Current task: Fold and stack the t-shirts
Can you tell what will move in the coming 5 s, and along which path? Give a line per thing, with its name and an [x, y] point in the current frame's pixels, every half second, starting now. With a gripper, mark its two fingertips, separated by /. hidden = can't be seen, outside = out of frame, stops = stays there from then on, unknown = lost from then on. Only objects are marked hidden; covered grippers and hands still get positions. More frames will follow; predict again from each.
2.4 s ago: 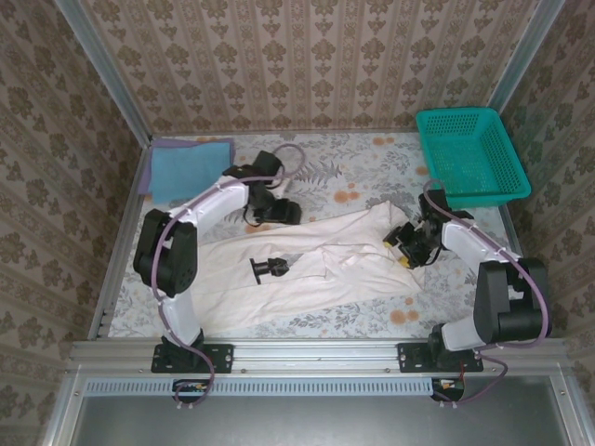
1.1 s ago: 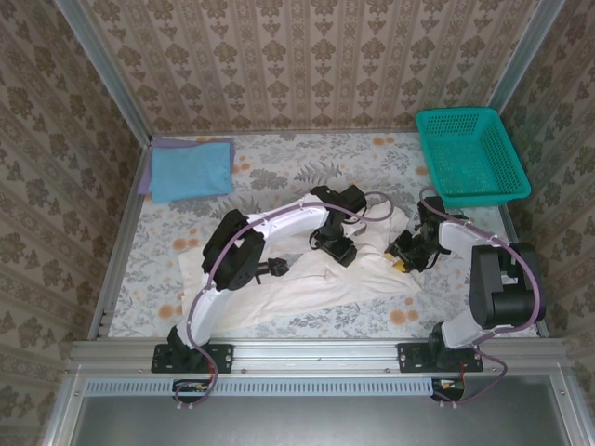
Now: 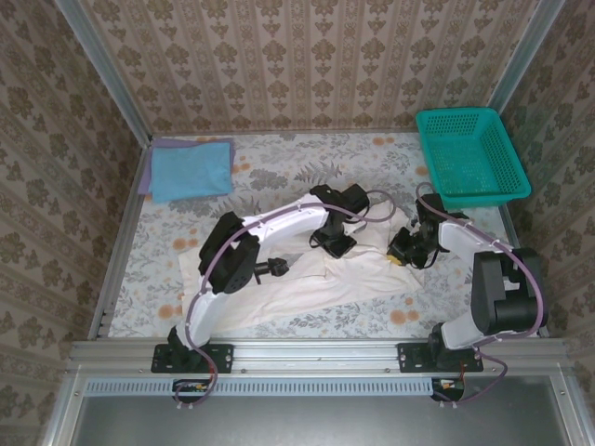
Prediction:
white t-shirt: [297, 269] [297, 269] [297, 269] [297, 269] [297, 269] [297, 267] [297, 254] [299, 236] [302, 232] [306, 229] [322, 233]
robot's left gripper: [335, 254]/[335, 254] [332, 254]/[332, 254] [327, 264]/[327, 264] [316, 263]/[324, 270] [279, 229]/[290, 232] [228, 260]/[238, 257] [211, 264]/[223, 259] [217, 255]/[235, 250] [250, 268]/[268, 272] [265, 288]/[282, 292] [316, 288]/[333, 291]
robot's right gripper: [389, 258]/[389, 258] [387, 257]/[390, 260] [387, 259]/[388, 260] [380, 266]/[386, 273] [383, 232]/[389, 239] [366, 221]/[374, 226] [356, 191]/[365, 197] [329, 154]/[340, 163] [350, 108]/[371, 117] [401, 132]/[425, 141] [418, 233]/[446, 241]

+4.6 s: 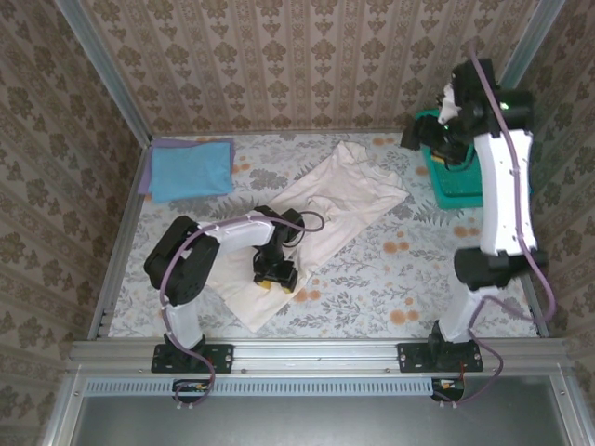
white t-shirt: [307, 229] [325, 234] [333, 236] [332, 236] [332, 235] [330, 235] [326, 233] stops
robot's left gripper: [270, 288]/[287, 292] [331, 288]/[348, 291] [336, 279]/[365, 280] [255, 227]/[278, 215] [233, 232]/[257, 223] [227, 226]/[251, 218] [223, 229]/[248, 221] [227, 231]/[252, 224] [254, 246]/[277, 242] [266, 267]/[284, 265] [263, 315]/[277, 312]
robot's right gripper: [406, 146]/[431, 156] [418, 254]/[446, 261] [401, 270]/[425, 282] [380, 210]/[399, 224] [367, 177]/[385, 187] [343, 160]/[362, 167] [321, 148]/[339, 156] [350, 115]/[372, 124] [400, 143]/[427, 151] [388, 280]/[404, 291] [376, 319]/[385, 327]

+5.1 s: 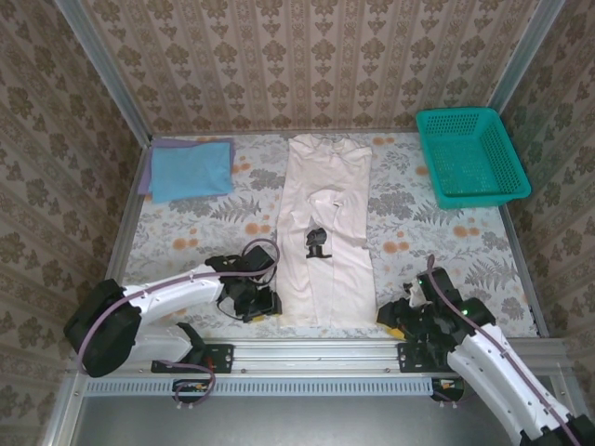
white t-shirt: [325, 233] [325, 233] [325, 233] [325, 236] [325, 241] [324, 230] [325, 214] [325, 208] stops
robot's left gripper: [262, 317]/[276, 314] [276, 318]/[288, 315] [276, 318]/[284, 316] [280, 317]/[280, 317] [275, 324]/[275, 324] [274, 294]/[274, 294] [289, 228]/[289, 228] [283, 205]/[283, 205] [272, 200]/[285, 189] [295, 224]/[302, 221] [290, 260]/[298, 258]
robot's right gripper: [376, 322]/[386, 330] [372, 321]/[383, 328] [374, 324]/[381, 328] [373, 324]/[373, 324] [365, 331]/[366, 332] [359, 316]/[360, 316] [365, 241]/[366, 242] [368, 212]/[368, 212] [363, 197]/[374, 209] [354, 241]/[358, 247] [348, 257]/[352, 261]

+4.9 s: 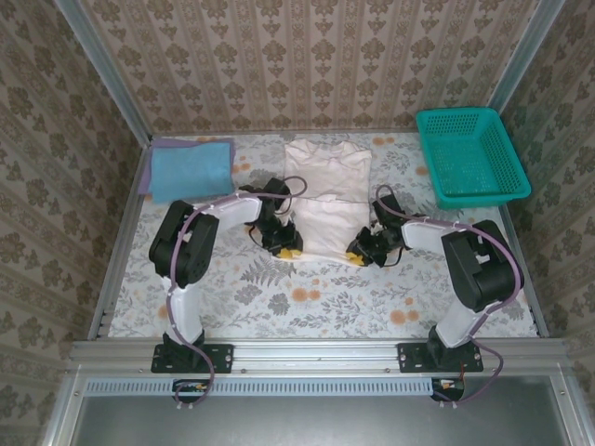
white t-shirt: [325, 203] [322, 217] [322, 229] [322, 236] [322, 236] [322, 236] [322, 236] [322, 236] [322, 236] [321, 238] [321, 250]
robot's left gripper: [291, 256]/[299, 254] [286, 286]/[294, 285] [281, 243]/[293, 240] [304, 226]/[313, 223] [291, 232]/[299, 229] [271, 206]/[289, 197] [262, 293]/[276, 287] [268, 297]/[280, 291] [271, 297]/[279, 293] [273, 296]/[273, 296] [267, 306]/[267, 306]
robot's right gripper: [348, 256]/[352, 260] [351, 278]/[356, 282] [352, 266]/[360, 272] [328, 222]/[331, 225] [337, 228]/[341, 232] [355, 208]/[366, 220] [372, 288]/[387, 298] [366, 295]/[377, 302] [369, 294]/[375, 298] [372, 296]/[372, 297] [370, 317]/[371, 317]

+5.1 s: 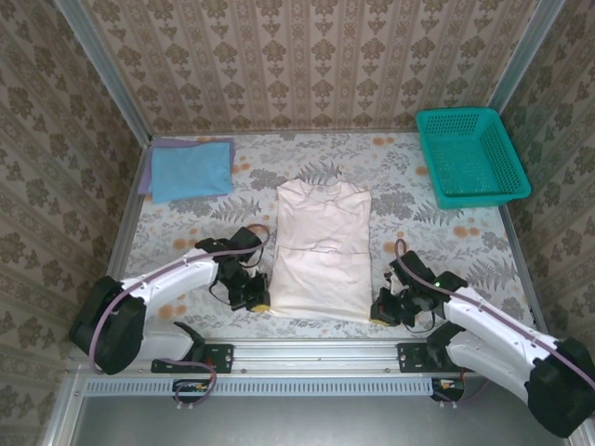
white t-shirt: [322, 253] [322, 237] [320, 222] [318, 209] [318, 203] [318, 202] [317, 226] [315, 257] [321, 264] stops
robot's left gripper: [266, 308]/[266, 308] [273, 276]/[273, 276] [286, 204]/[286, 204] [281, 174]/[281, 174] [274, 161]/[284, 148] [298, 184]/[303, 180] [286, 234]/[291, 232] [267, 292]/[274, 291] [280, 226]/[288, 223] [294, 231]/[301, 229] [280, 234]/[286, 232]
robot's right gripper: [371, 319]/[372, 319] [368, 294]/[368, 294] [363, 222]/[363, 223] [359, 183]/[360, 183] [366, 156]/[379, 173] [343, 210]/[346, 213] [339, 237]/[341, 239] [342, 286]/[347, 289] [358, 245]/[365, 253] [351, 232]/[355, 235] [359, 231]/[364, 236]

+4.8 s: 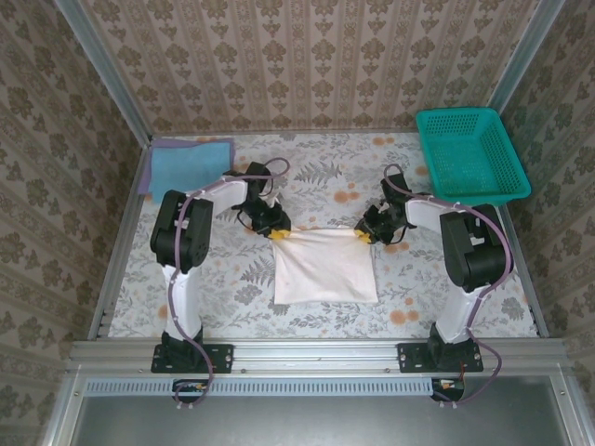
white t-shirt: [324, 265] [324, 265] [324, 265] [325, 265] [328, 264] [314, 236] [290, 191] [255, 172] [221, 157] [196, 157] [187, 163]
robot's left gripper: [283, 237]/[288, 234] [262, 222]/[279, 215] [261, 260]/[280, 252] [274, 267]/[286, 264] [284, 263]/[289, 262] [282, 228]/[282, 228] [262, 168]/[263, 168] [230, 157]/[231, 158] [204, 138]/[205, 138] [172, 145]/[173, 145] [123, 162]/[157, 158]
robot's right gripper: [358, 233]/[361, 237] [362, 219]/[373, 231] [368, 242]/[384, 258] [368, 259]/[384, 274] [369, 263]/[386, 277] [369, 262]/[384, 276] [370, 256]/[385, 271] [370, 252]/[384, 268] [363, 251]/[378, 267] [359, 250]/[375, 265] [356, 245]/[372, 261]

